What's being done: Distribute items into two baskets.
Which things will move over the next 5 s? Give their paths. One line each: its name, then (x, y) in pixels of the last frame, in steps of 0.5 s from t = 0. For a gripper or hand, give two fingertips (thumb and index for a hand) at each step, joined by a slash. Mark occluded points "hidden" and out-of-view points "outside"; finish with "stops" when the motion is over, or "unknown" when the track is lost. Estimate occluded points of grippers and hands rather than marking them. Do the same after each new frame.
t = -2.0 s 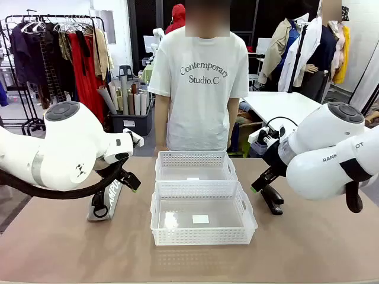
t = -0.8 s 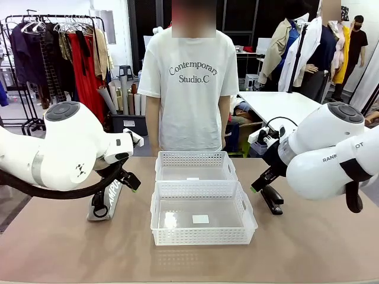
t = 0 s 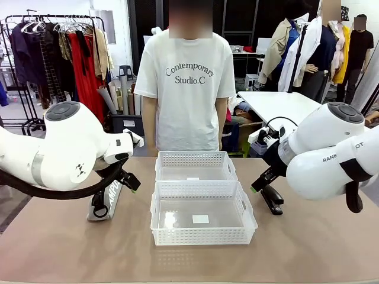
hand on the left: (157, 160)/(152, 167) (157, 160)/(152, 167) (158, 160)/(153, 167) (159, 160)/(154, 167) (162, 160)/(157, 167) (163, 160)/(159, 167) (165, 159)/(160, 166) (166, 158)/(162, 165) (167, 155)/(164, 163) outside outside
robot's left gripper: (135, 190)/(116, 178) (134, 188)/(114, 177) (132, 181)/(111, 172) (132, 183)/(112, 173) (132, 183)/(112, 173) (135, 177)/(114, 171) (135, 144)/(116, 151) (130, 141)/(112, 151) (132, 137)/(115, 151) (128, 91)/(120, 118) (110, 62)/(110, 95)
robot's right gripper: (270, 177)/(253, 189) (276, 173)/(257, 186) (280, 172)/(259, 188) (284, 171)/(263, 187) (282, 172)/(262, 187) (265, 159)/(244, 166) (270, 140)/(251, 133) (277, 140)/(259, 131) (267, 134)/(252, 118) (261, 93)/(261, 60) (278, 87)/(285, 52)

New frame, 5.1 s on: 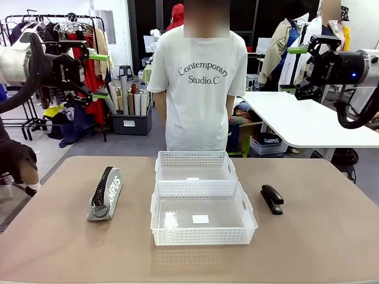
hand on the left: outside outside outside (164, 155)/(160, 162) (174, 148)/(170, 153) (164, 144)/(154, 151) (149, 142)/(131, 151) (142, 142)/(120, 152) (141, 142)/(119, 154) stops
hand on the right: outside outside outside (224, 149)/(226, 156) (228, 151)/(229, 157) (232, 152)/(233, 157) stops
robot's left gripper: (108, 61)/(109, 95) (109, 62)/(110, 95) (102, 60)/(102, 93) (99, 50)/(100, 84) (99, 50)/(101, 83) (99, 50)/(101, 83) (99, 50)/(101, 83) (99, 50)/(101, 83) (100, 53)/(100, 86) (105, 88)/(89, 107) (108, 123)/(87, 129)
robot's right gripper: (281, 86)/(288, 51) (281, 86)/(288, 52) (285, 85)/(294, 51) (295, 77)/(305, 42) stops

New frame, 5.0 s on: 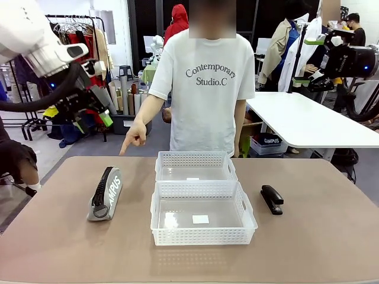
grey CAMPUS pencil case: (106, 194) (106, 194) (106, 194) (106, 194) (106, 194) (106, 194) (106, 194) (106, 194) (105, 194) (103, 187) (99, 167)
hand on the left: (142, 143)/(121, 156) (143, 143)/(121, 156) (142, 144)/(121, 157) (142, 144)/(121, 157) (142, 145)/(121, 156) (142, 145)/(121, 156) (142, 145)/(120, 157) (142, 144)/(123, 156) (160, 142)/(152, 149) (170, 148)/(167, 154) (167, 155)/(163, 163)
robot's left gripper: (108, 123)/(87, 129) (113, 132)/(91, 138) (111, 135)/(88, 139) (112, 151)/(86, 146) (114, 164)/(87, 160) (115, 171)/(88, 167) (117, 183)/(90, 179) (114, 187)/(89, 185) (107, 188)/(96, 187) (102, 187)/(99, 187) (97, 163)/(94, 163)

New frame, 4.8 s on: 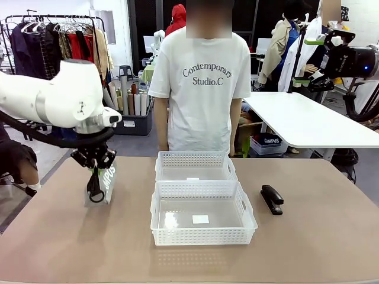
grey CAMPUS pencil case: (101, 180) (96, 147) (92, 108) (90, 93) (88, 81) (89, 81) (89, 81) (89, 81) (89, 81) (94, 81) (114, 83)
hand on the left: (168, 155)/(164, 162) (166, 156)/(162, 163) (166, 156)/(162, 163) (167, 156)/(163, 163) (168, 155)/(164, 162) (177, 135)/(174, 141) (192, 124)/(189, 134) (192, 140)/(186, 154) (191, 155)/(182, 175) (189, 160)/(179, 180) (188, 160)/(177, 183)
robot's left gripper: (100, 176)/(96, 176) (94, 141)/(91, 141) (90, 100)/(87, 100) (85, 71)/(81, 71) (86, 72)/(82, 72) (86, 72)/(82, 72) (86, 72)/(82, 72) (86, 72)/(82, 72) (86, 72)/(82, 72) (88, 73)/(84, 72) (107, 75)/(105, 74)

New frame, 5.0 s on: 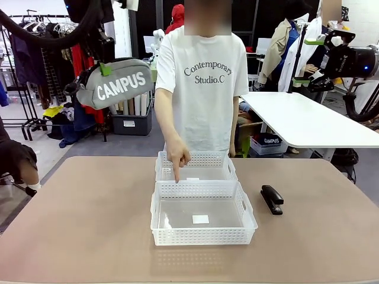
grey CAMPUS pencil case: (114, 83) (138, 83) (172, 96) (187, 106) (193, 121) (193, 128) stops
hand on the left: (188, 160)/(177, 183) (188, 162)/(178, 183) (183, 147)/(182, 155) (183, 135)/(179, 140) (172, 141)/(169, 145) (174, 145)/(169, 150) (171, 150)/(167, 156) (169, 153)/(165, 160) stops
hand on the right: (230, 154)/(231, 160) (230, 154)/(231, 160) (231, 156)/(236, 160) (227, 109)/(232, 117) (233, 120)/(250, 93) (233, 122)/(250, 95) (230, 117)/(255, 97) (229, 104)/(258, 98) (233, 137)/(239, 146) (217, 158)/(223, 181) (217, 156)/(223, 180)
robot's left gripper: (107, 75)/(105, 74) (129, 75)/(129, 74) (162, 87)/(162, 86) (178, 99)/(178, 97) (184, 112)/(183, 110) (184, 119)/(184, 117) stops

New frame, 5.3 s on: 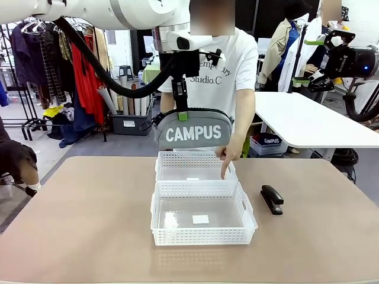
grey CAMPUS pencil case: (193, 128) (200, 144) (203, 165) (202, 180) (201, 192) (204, 197) (207, 203) (208, 209) (205, 213) stops
hand on the right: (217, 156)/(223, 179) (217, 157)/(222, 180) (216, 156)/(221, 179) (215, 155)/(220, 178) (214, 156)/(219, 178) (214, 157)/(218, 178) (215, 157)/(218, 179) (218, 150)/(222, 166) (223, 137)/(227, 143) (225, 145)/(227, 151) outside
robot's left gripper: (184, 120)/(184, 118) (192, 132)/(192, 131) (194, 156)/(194, 155) (194, 174)/(193, 172) (193, 183)/(193, 181) (194, 185)/(194, 183) (202, 193)/(202, 191) (200, 200)/(200, 198) (198, 202)/(198, 199) (198, 204)/(196, 192) (196, 202)/(195, 185)

